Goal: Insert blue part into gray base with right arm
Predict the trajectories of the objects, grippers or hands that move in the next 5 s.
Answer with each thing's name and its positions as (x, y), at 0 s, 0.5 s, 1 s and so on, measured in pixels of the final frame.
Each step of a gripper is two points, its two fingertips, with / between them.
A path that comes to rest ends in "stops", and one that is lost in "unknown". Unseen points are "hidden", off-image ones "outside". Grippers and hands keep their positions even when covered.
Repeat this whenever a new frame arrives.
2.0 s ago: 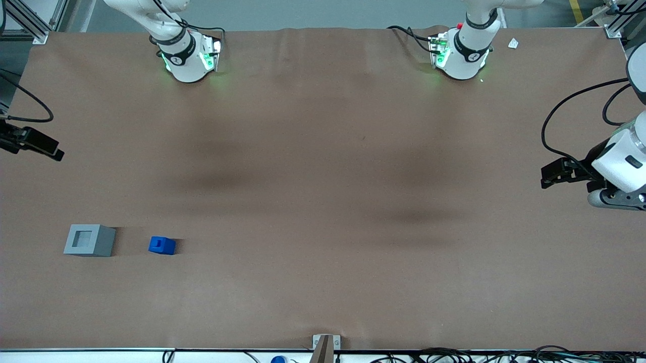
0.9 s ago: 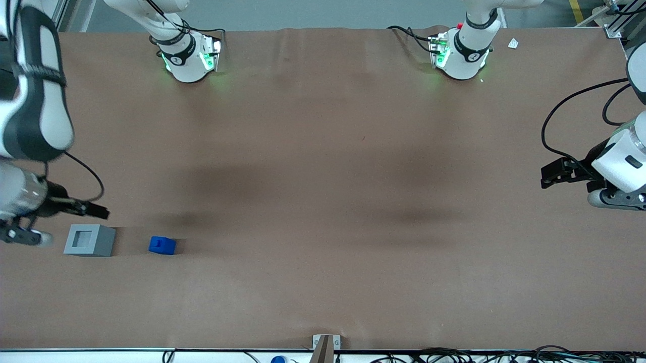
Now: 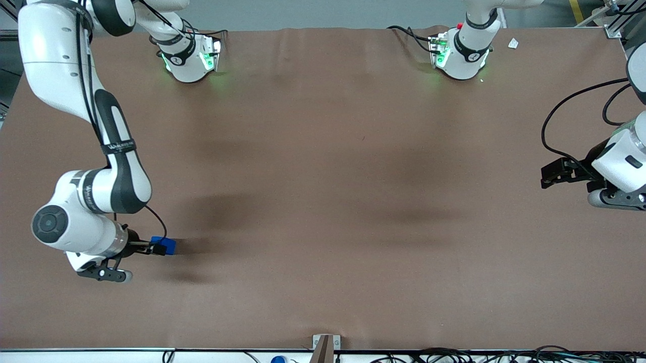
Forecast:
blue block part: (163, 245) (163, 245) (163, 245) (163, 245) (163, 246) (163, 246) (163, 246) (162, 246) (136, 241) (80, 239) (73, 243)
gripper: (136, 248)/(164, 252) (140, 253)/(167, 256) (147, 249)/(174, 252) (149, 247)/(172, 249) (151, 245)/(172, 248) (154, 244)/(173, 246) (154, 245)/(171, 247) (156, 245)/(170, 246) (133, 240)/(148, 242) (64, 237)/(81, 237) (71, 245)/(87, 244)

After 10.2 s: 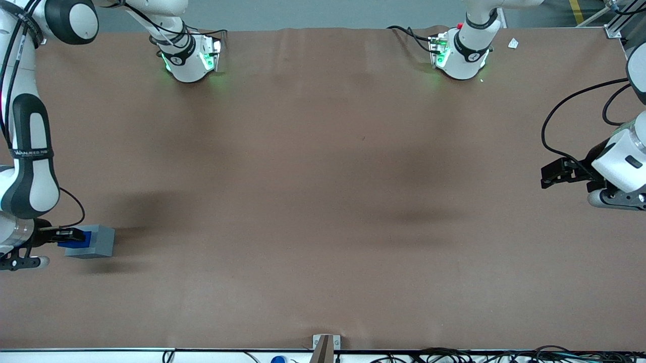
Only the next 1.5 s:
gripper: (69, 240)/(85, 239) (67, 241)/(86, 239) (46, 230)/(75, 229) (25, 169)/(60, 173)

